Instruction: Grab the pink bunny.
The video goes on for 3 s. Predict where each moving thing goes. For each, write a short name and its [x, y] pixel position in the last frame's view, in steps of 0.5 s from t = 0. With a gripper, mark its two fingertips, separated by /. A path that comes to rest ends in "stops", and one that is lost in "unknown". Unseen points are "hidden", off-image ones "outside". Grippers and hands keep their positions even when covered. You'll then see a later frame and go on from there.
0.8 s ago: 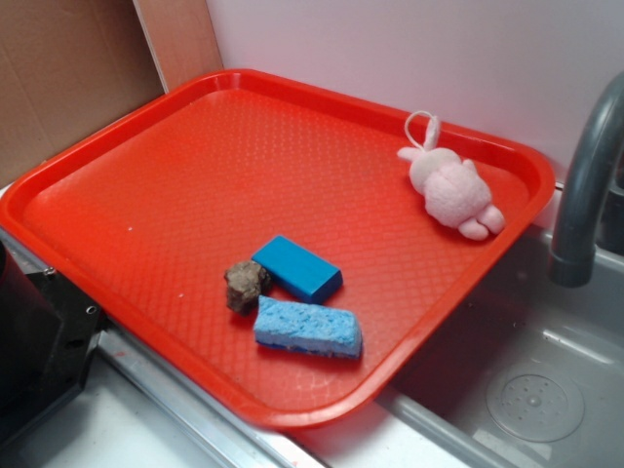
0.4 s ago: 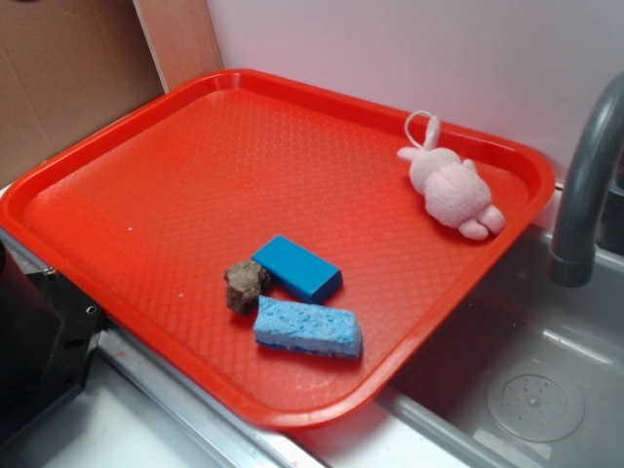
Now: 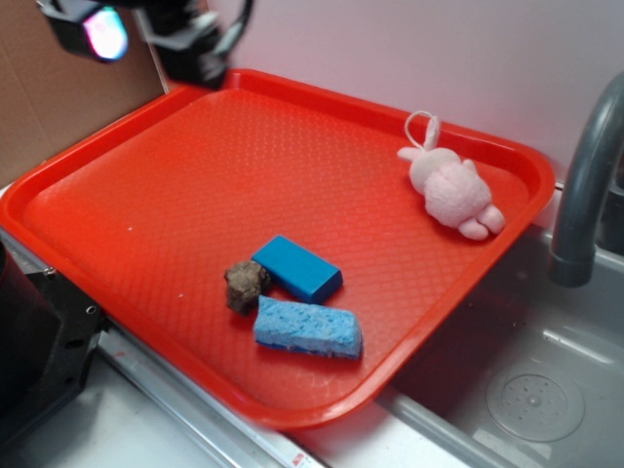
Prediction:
pink plush bunny: [451, 189] [451, 189] [451, 189] [451, 189] [435, 185] [316, 140] [185, 82]
robot's right gripper: [130, 72]/[207, 94] [202, 105]/[294, 84] [228, 124]/[320, 108] [373, 171]/[463, 164] [412, 197]/[495, 195] [328, 184]/[384, 185] [165, 110]/[221, 117]

